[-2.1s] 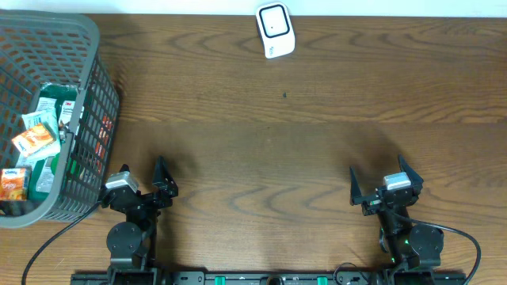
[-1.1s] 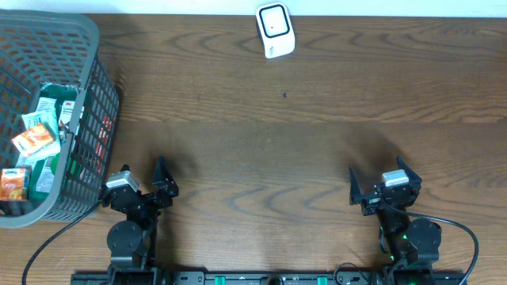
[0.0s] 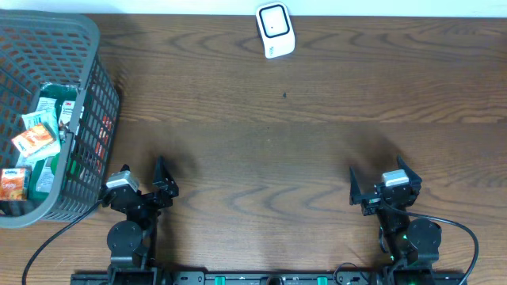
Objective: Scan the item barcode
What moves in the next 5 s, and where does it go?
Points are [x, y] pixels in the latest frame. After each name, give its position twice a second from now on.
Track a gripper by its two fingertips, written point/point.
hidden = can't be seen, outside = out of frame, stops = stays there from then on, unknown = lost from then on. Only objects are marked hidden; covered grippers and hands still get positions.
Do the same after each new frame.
robot's left gripper: [126, 166]/[160, 160] [126, 166]/[160, 160] [126, 166]/[160, 160] [137, 164]/[170, 162] [141, 172]/[178, 173] [117, 91]/[168, 90] outside/[44, 77] [8, 152]/[41, 117] [32, 165]/[62, 132] [48, 174]/[75, 144] [62, 179]/[83, 153]

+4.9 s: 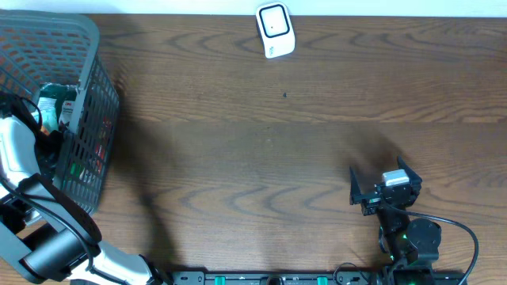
green-lidded jar: [83, 171] [82, 172] hidden [184, 95] [242, 134] [264, 169] [267, 175] stops
robot's left gripper: [60, 181]/[83, 153] [61, 166]/[78, 144] outside/[3, 68] [121, 76]/[157, 65] [238, 128]/[268, 131] [258, 167]/[284, 173] [256, 179]/[281, 186] [255, 169]/[288, 177] [255, 153]/[291, 160] [246, 141]/[286, 144] [246, 167]/[286, 169]

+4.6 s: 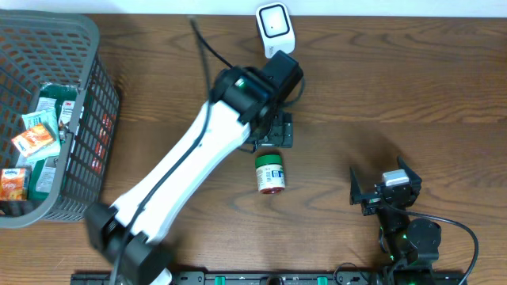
green-lidded jar: [270, 174] [270, 174] [270, 174] [270, 174] [270, 174] [273, 171] [276, 165] [276, 152] stops
robot's left gripper: [243, 137]/[285, 140] [240, 167]/[281, 168] [252, 170]/[290, 170] [257, 178]/[288, 179] [262, 178]/[291, 180] [261, 178]/[289, 179] [267, 169]/[292, 168] [274, 144]/[299, 144] [272, 152]/[297, 153] [265, 146]/[301, 148] [172, 65]/[217, 55]

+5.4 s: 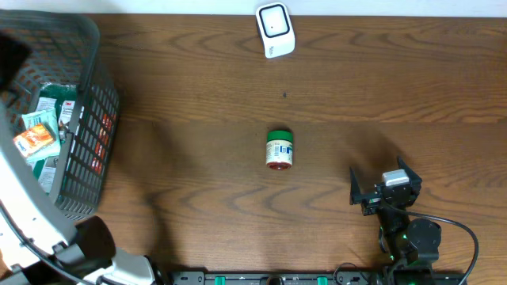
orange tissue pack: [33, 139] [33, 139] [33, 139] [33, 139] [34, 141] [35, 143] [13, 124] [13, 128] [24, 79] hidden [214, 124]
robot's left gripper: outside/[3, 55] outside/[15, 110] [14, 151]/[32, 122] [6, 144]/[21, 110] [17, 158]/[27, 128] [29, 156]/[39, 130] [9, 124]/[10, 121] [16, 133]/[17, 131] [4, 77]/[6, 75] [174, 105]/[176, 105] [212, 136]/[213, 136]

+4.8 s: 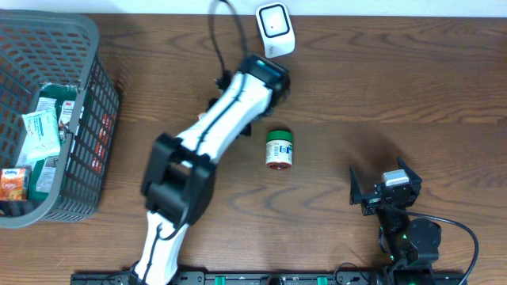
orange tissue pack: [214, 120] [215, 130] [214, 136] [213, 138] [213, 138] [213, 138] [214, 137] [215, 135] [221, 136] [237, 138] [247, 140]
robot's left gripper: [210, 132]/[211, 132] [215, 133]/[216, 134] [210, 138]/[218, 141] [205, 124]/[227, 129] [182, 109]/[217, 106] [203, 138]/[234, 136] [213, 137]/[226, 136] [207, 134]/[226, 133] [214, 134]/[220, 134] [245, 137]/[252, 137] [246, 139]/[254, 139]

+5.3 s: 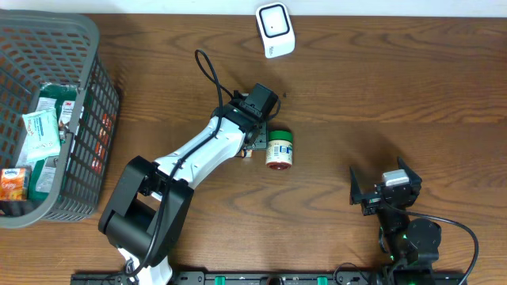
orange tissue pack: [13, 184] [13, 184] hidden hidden hidden hidden hidden hidden [21, 101] [161, 117] [217, 129]
robot's left gripper: [238, 138]/[262, 139] [182, 76]/[214, 70] outside/[15, 87] outside/[10, 143] [15, 180]/[32, 160] [17, 178]/[35, 161] [15, 180]/[29, 167] outside [19, 97]/[23, 93] [184, 111]/[188, 109] [222, 128]/[225, 126]

